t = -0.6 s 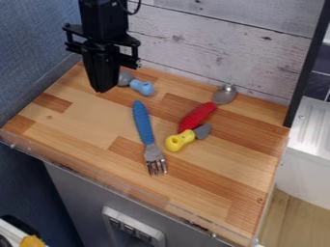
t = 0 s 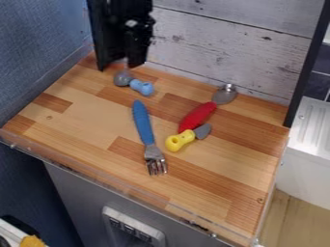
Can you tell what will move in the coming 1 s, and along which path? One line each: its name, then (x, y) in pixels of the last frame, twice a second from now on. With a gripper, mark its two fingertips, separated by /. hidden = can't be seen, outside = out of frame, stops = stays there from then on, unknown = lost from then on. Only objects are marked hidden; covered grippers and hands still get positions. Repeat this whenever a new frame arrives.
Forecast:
black robot gripper: (117, 58)/(136, 67) (131, 41)/(156, 51) (134, 39)/(161, 47)

